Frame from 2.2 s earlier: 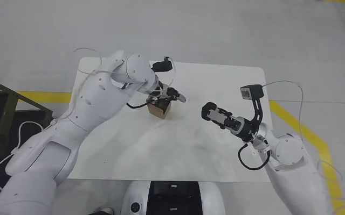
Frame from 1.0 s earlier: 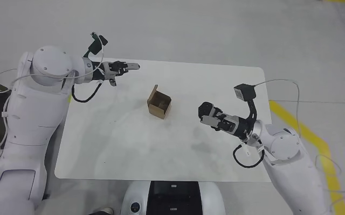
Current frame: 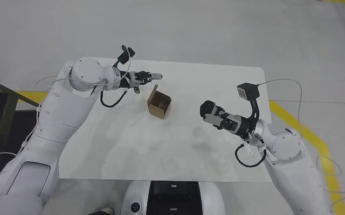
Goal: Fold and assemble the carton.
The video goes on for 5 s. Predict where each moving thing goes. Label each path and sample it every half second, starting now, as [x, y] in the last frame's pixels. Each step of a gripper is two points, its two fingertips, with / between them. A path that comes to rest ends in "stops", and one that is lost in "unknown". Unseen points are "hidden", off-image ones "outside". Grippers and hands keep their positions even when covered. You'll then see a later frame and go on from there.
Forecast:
small brown cardboard carton: [160, 104] [160, 104] [160, 104] [160, 104] [160, 104] [160, 104] [160, 104] [162, 112] [164, 117] [166, 121] [166, 122]
robot's left gripper: [142, 87]/[162, 76] [141, 81]/[158, 70] [133, 75]/[141, 78] [134, 77]/[145, 88] [127, 71]/[140, 80] [129, 59]/[145, 81] [145, 64]/[159, 86] [151, 77]/[161, 99] [165, 87]/[172, 109] [135, 56]/[148, 76] [131, 51]/[144, 73]
robot's right gripper: [204, 119]/[198, 106] [204, 119]/[198, 106] [204, 119]/[198, 106] [204, 119]/[198, 106] [204, 119]/[198, 106] [204, 119]/[198, 106] [204, 119]/[198, 106] [204, 119]/[198, 106] [204, 119]/[198, 106] [204, 119]/[198, 106] [175, 124]/[179, 114]

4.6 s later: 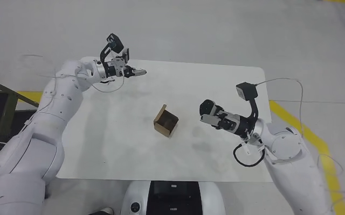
small brown cardboard carton: [166, 122] [166, 122] [166, 122] [166, 122] [166, 122] [166, 122] [167, 121] [167, 121] [167, 119] [170, 117] [170, 116]
robot's right gripper: [202, 120]/[198, 105] [174, 124]/[176, 120] [173, 125]/[173, 125] [167, 125]/[167, 125] [161, 125]/[161, 125] [162, 125]/[162, 125] [163, 127]/[163, 127] [165, 127]/[165, 127] [163, 124]/[163, 124] [160, 123]/[161, 123] [160, 122]/[160, 121]

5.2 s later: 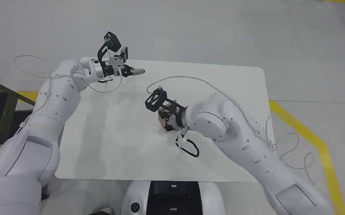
small brown cardboard carton: [170, 117] [170, 117] [170, 117] [170, 117] [172, 116] [172, 116] [172, 116] [176, 114] [178, 115] stops
robot's right gripper: [162, 122]/[162, 122] [168, 119]/[174, 114] [177, 113]/[186, 108] [177, 111]/[185, 108] [174, 114]/[182, 111] [175, 115]/[176, 115] [176, 114]/[176, 114] [180, 115]/[180, 114] [174, 116]/[193, 99] [160, 137]/[174, 118] [153, 140]/[166, 122]

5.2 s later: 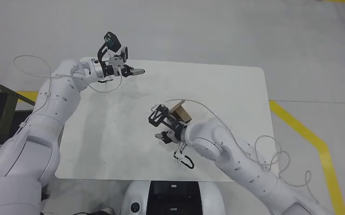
robot's right gripper: [154, 138]/[167, 121] [157, 136]/[171, 117] [162, 138]/[177, 118] [163, 135]/[177, 118] [166, 129]/[175, 118] [170, 124]/[170, 124] [168, 126]/[168, 126] [160, 133]/[170, 120] [153, 139]/[176, 112] [169, 139]/[191, 113] [176, 142]/[194, 117]

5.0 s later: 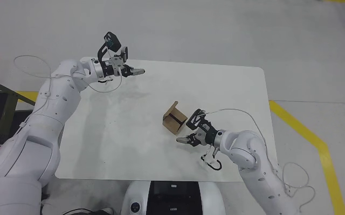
robot's left gripper: [131, 51]/[144, 73] [131, 51]/[144, 73] [131, 52]/[144, 73] [146, 61]/[153, 90] [145, 60]/[153, 89] [158, 72]/[162, 102] [167, 79]/[168, 107] [162, 78]/[165, 105] [164, 87]/[166, 112] [171, 85]/[173, 110] [169, 84]/[172, 109]
robot's right gripper: [176, 142]/[194, 117] [176, 142]/[194, 117] [175, 144]/[191, 118] [173, 142]/[186, 115] [174, 141]/[187, 113] [175, 139]/[189, 114] [172, 138]/[186, 113] [172, 137]/[186, 112] [172, 137]/[186, 112] [171, 138]/[185, 113] [167, 129]/[176, 115]

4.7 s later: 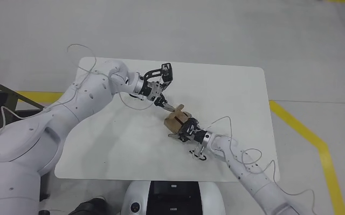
small brown cardboard carton: [176, 120] [175, 117] [174, 115] [174, 115] [174, 114] [173, 111] [172, 110] [169, 114] stops
robot's left gripper: [171, 86]/[173, 112] [166, 81]/[171, 105] [157, 81]/[164, 102] [153, 78]/[160, 99] [151, 78]/[158, 98] [150, 76]/[157, 97] [148, 75]/[156, 96] [149, 75]/[157, 96] [152, 85]/[158, 105] [145, 81]/[152, 98] [145, 85]/[151, 99]
robot's right gripper: [168, 136]/[181, 113] [168, 126]/[177, 112] [171, 134]/[182, 107] [170, 140]/[188, 116] [165, 131]/[186, 110] [166, 128]/[186, 111] [167, 120]/[176, 110] [168, 127]/[175, 114] [172, 129]/[179, 116] [172, 129]/[177, 115] [174, 126]/[179, 112]

